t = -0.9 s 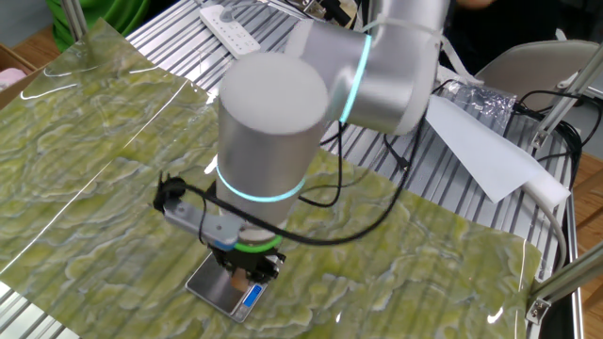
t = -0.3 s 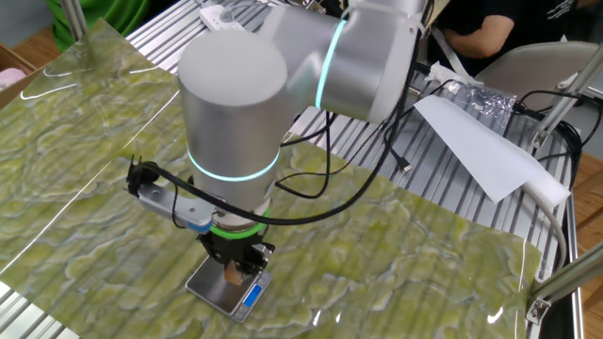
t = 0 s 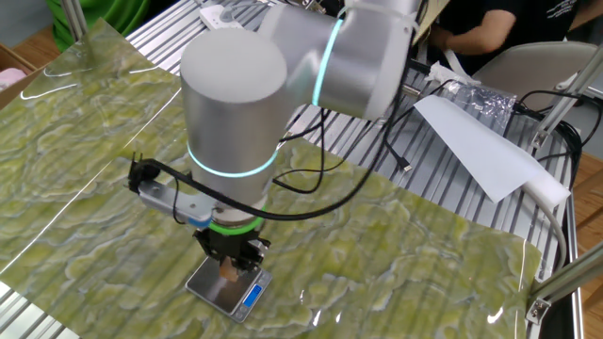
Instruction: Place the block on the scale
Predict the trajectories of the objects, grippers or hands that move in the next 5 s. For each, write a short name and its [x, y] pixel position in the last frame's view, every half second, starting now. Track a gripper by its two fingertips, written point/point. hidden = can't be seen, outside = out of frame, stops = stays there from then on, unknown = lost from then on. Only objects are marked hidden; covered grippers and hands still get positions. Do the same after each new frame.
small wooden block: [229, 268] [228, 274] [228, 277] [226, 281] [225, 284] stops
gripper: [237, 270]/[224, 265] [237, 275]/[224, 269] [237, 281]/[223, 275] [234, 282]/[220, 277] [233, 284]/[220, 279] [233, 286]/[220, 280] [233, 288]/[220, 282] [236, 289]/[217, 280] [236, 274]/[217, 266] [237, 247]/[224, 243] [250, 230]/[249, 229]

